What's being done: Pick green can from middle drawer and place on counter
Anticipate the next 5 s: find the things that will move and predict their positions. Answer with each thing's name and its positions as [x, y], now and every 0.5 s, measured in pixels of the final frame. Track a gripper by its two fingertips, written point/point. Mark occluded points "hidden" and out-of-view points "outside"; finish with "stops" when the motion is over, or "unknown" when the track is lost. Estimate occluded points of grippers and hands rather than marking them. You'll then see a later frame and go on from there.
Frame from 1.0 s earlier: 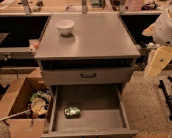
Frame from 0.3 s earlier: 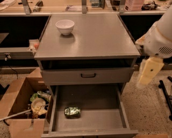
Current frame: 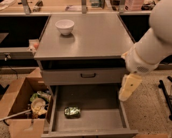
green can: [72, 112] [72, 112] [72, 112] [72, 112] [72, 112] [72, 112] [72, 112] [72, 112] [71, 112] [70, 109] [67, 104]
robot gripper: [122, 99]/[122, 56] [103, 119]/[105, 82] [98, 125]/[101, 89] [91, 129]/[93, 96] [81, 130]/[84, 100] [76, 123]/[81, 98] [74, 122]/[78, 100] [72, 121]/[76, 104] [71, 119]/[74, 107] [70, 115]/[72, 103] [69, 111]/[70, 98]

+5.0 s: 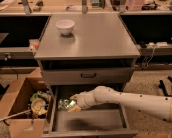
green can: [67, 104] [67, 103] [66, 99] [63, 81] [64, 69] [67, 62] [72, 51] [77, 40] [81, 36] [81, 35] [81, 34]
robot gripper: [69, 111]/[70, 98] [68, 111]/[69, 97] [66, 106]/[67, 92] [64, 89]/[66, 73] [65, 78]/[67, 62] [67, 71]/[70, 55] [71, 59]/[74, 46] [75, 48]/[79, 36] [78, 40]/[82, 32] [78, 40]/[82, 32] [77, 41]/[83, 31]

